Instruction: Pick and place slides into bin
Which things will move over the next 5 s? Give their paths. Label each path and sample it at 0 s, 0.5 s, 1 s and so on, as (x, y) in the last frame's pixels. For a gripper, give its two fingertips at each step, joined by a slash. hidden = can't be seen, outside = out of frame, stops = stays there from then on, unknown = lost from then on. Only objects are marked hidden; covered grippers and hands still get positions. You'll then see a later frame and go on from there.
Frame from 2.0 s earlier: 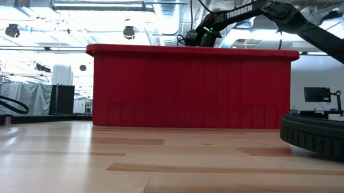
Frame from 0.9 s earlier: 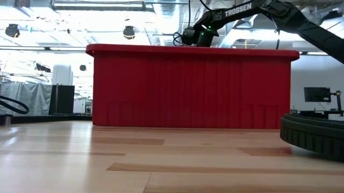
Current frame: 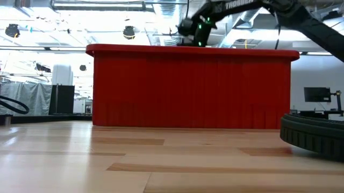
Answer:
robot's right gripper: (188, 77)/(187, 75) (193, 31)/(192, 28) (215, 1)/(214, 2) outside outside outside outside outside outside outside outside

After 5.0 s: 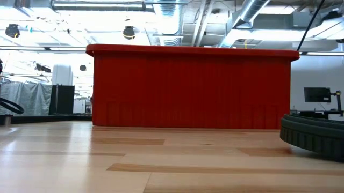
black slide sandal: (321, 136) (321, 136) (316, 135) (317, 130) (322, 124) (322, 125) (322, 125) (321, 125) (321, 105) (312, 72) (273, 47)
robot's right gripper: outside outside outside outside outside (333, 28)/(336, 38) outside outside outside (326, 62)/(326, 62) (272, 47)/(272, 47)

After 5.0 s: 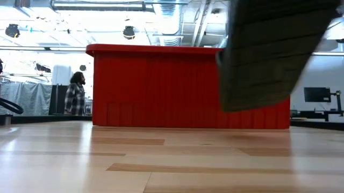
black slide sandal: (273, 47) (254, 48) (235, 49) (189, 17) (175, 3) (180, 10) (187, 20) (189, 33) (190, 46) hidden hidden
robot's right gripper: (272, 47)/(272, 47) (229, 50)/(229, 50) (218, 51)/(218, 51) outside outside outside (193, 13)/(193, 13) (193, 25)/(193, 25) (195, 35)/(195, 35) (193, 54)/(193, 54) (194, 74)/(194, 74)

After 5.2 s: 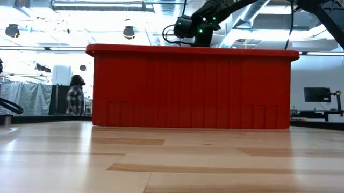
robot's right gripper: (195, 80)/(195, 80) (198, 90)/(198, 90) (197, 91)/(197, 90) (196, 92)/(198, 89) (195, 92)/(197, 88) (194, 85)/(196, 81) (196, 85)/(197, 81) (192, 74)/(194, 70) (178, 40)/(183, 40) outside outside

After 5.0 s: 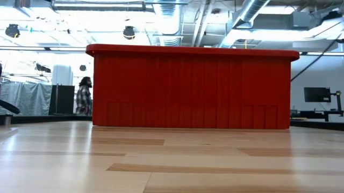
robot's left gripper: outside outside (80, 9)/outside (79, 41)/(79, 33) (87, 36)/(84, 29) (87, 42)/(82, 33) (79, 41)/(71, 32) stops
robot's right gripper: outside outside outside outside outside (315, 10)/(308, 16) (314, 21)/(306, 26) (313, 27)/(305, 32) stops

